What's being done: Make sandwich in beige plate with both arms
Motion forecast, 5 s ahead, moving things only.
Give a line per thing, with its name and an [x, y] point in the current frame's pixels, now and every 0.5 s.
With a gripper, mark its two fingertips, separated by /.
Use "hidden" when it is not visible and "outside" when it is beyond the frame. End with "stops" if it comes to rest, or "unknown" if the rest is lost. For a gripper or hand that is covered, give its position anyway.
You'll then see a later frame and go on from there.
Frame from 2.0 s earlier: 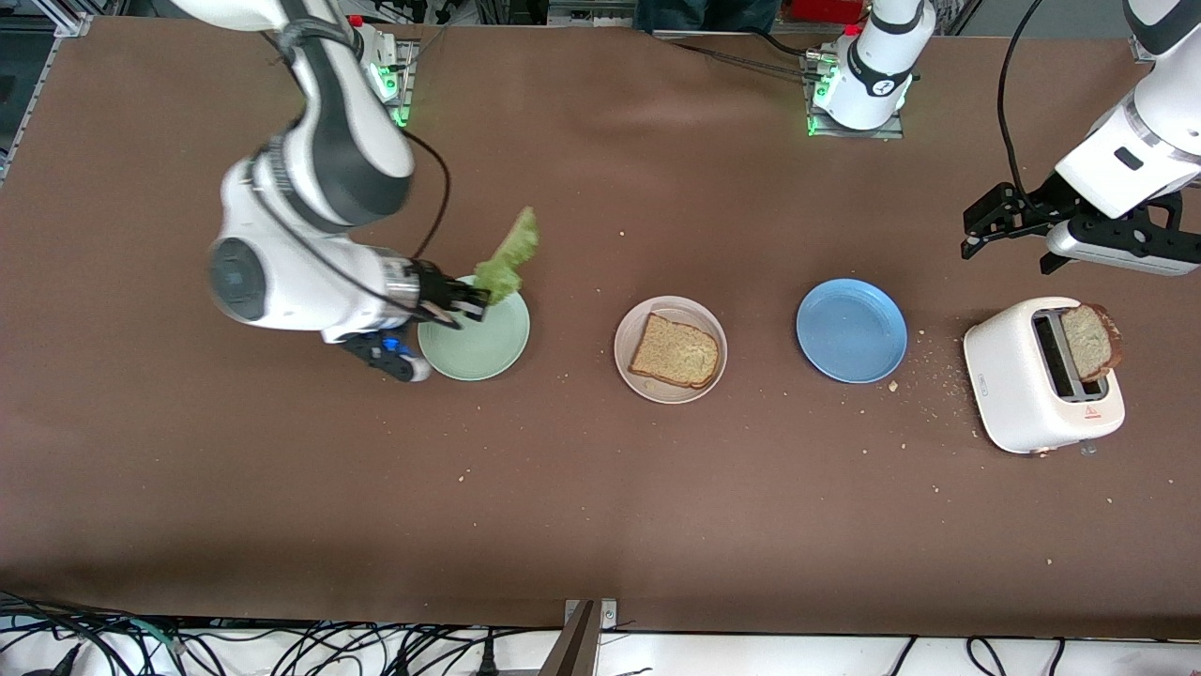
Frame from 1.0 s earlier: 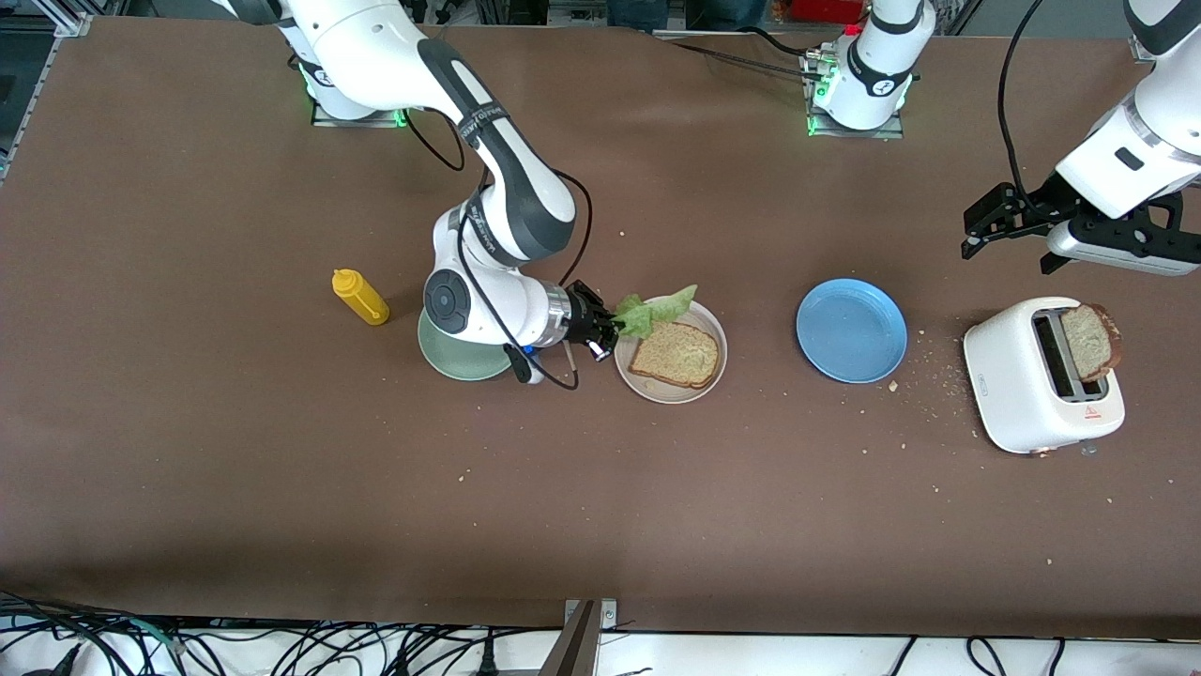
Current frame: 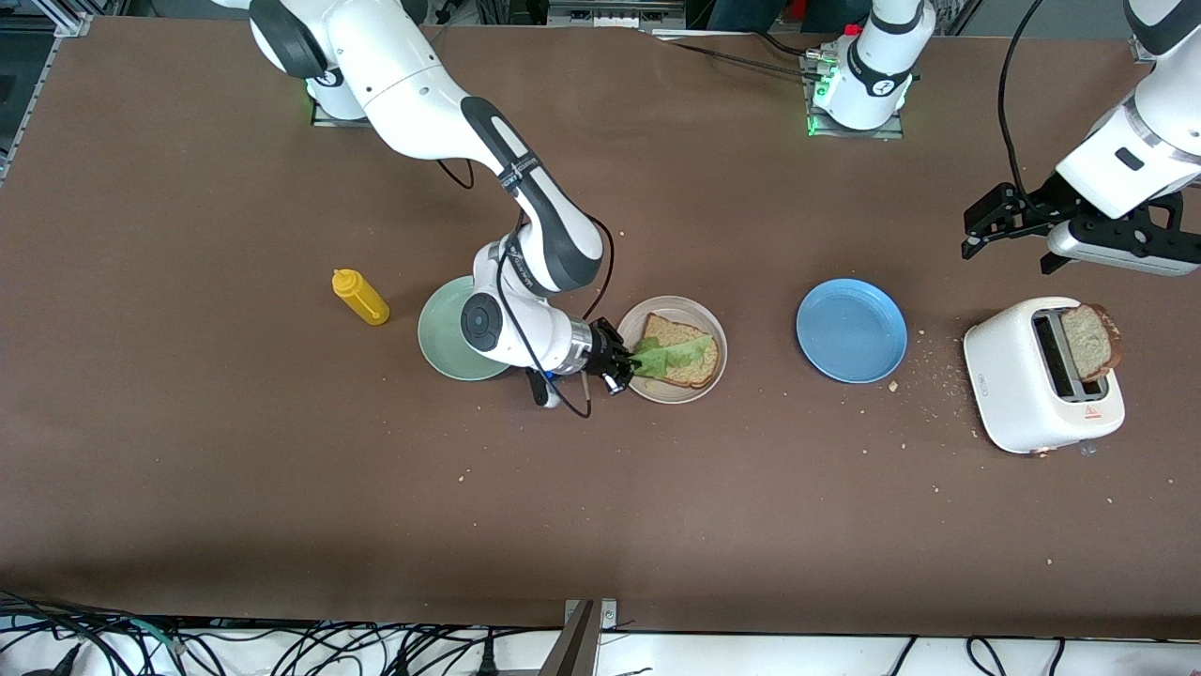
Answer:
toasted bread slice: [1090, 342] [1090, 342] [1090, 342] [1090, 342] [1090, 342] [1089, 342] [1088, 342] [1087, 341] [1097, 333] [1116, 292] [982, 286]
robot's left gripper: [966, 252]/[1039, 267] [966, 252]/[1039, 267] [965, 253]/[1037, 268] [1000, 262]/[1072, 272] [1057, 284]/[1128, 287] [1081, 335]/[1151, 334] [1093, 351]/[1156, 346] [1083, 363]/[1112, 361] [1108, 346]/[1116, 345] [1137, 306]/[1144, 306] [999, 300]/[1003, 301]
robot's right gripper: [635, 360]/[636, 364] [637, 354]/[642, 368] [628, 338]/[643, 381] [557, 315]/[591, 355] [432, 313]/[489, 328] [295, 315]/[362, 305] [234, 313]/[303, 298] [237, 312]/[306, 296] [242, 314]/[309, 297] [230, 315]/[296, 297] [218, 305]/[284, 289]

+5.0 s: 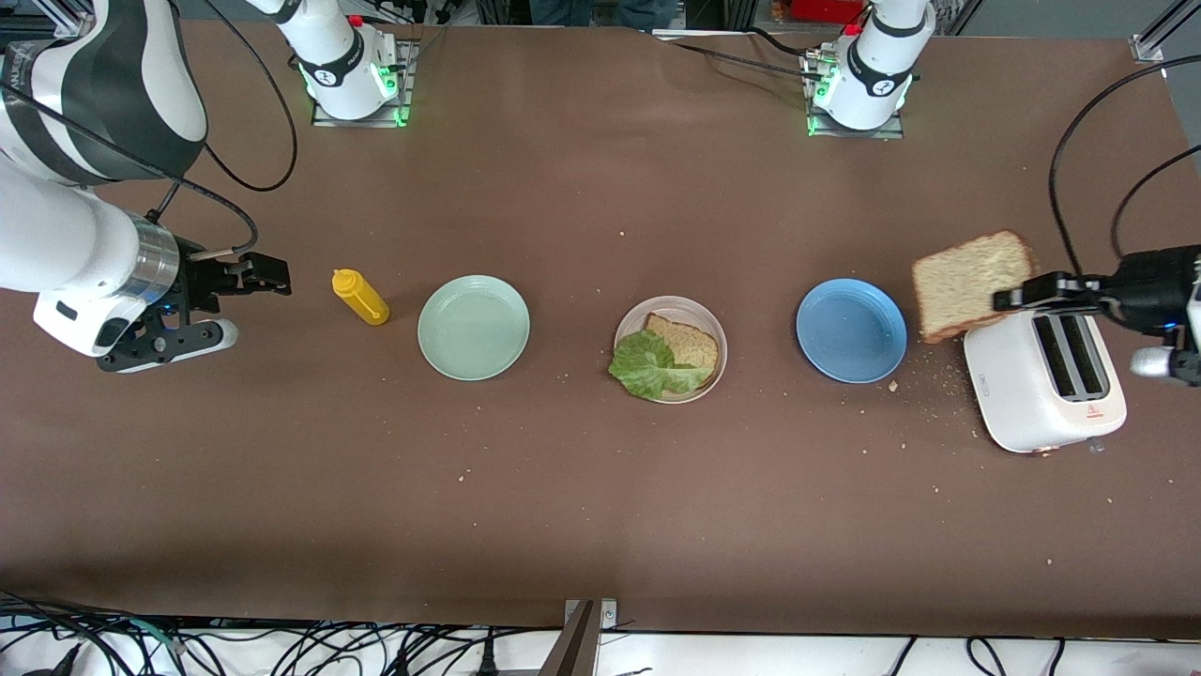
toasted bread slice: [974, 285] [799, 326] [697, 340] [666, 347] stops
robot's left gripper: [990, 301]/[994, 302] [813, 345]/[815, 347] [711, 357]/[712, 359] [682, 363]/[683, 366] [679, 354]/[680, 360] [705, 343]/[715, 369] [725, 334]/[756, 361] [793, 305]/[845, 334] [882, 241]/[955, 267] [915, 238]/[987, 258] [928, 237]/[1002, 249]
robot's right gripper: [219, 305]/[284, 289] [236, 304]/[302, 285] [237, 303]/[302, 285] [237, 303]/[302, 284] [237, 304]/[302, 285] [199, 289]/[268, 281] [218, 257]/[287, 255] [172, 235]/[248, 233] [171, 252]/[248, 249] [181, 257]/[258, 254] [208, 256]/[285, 250]

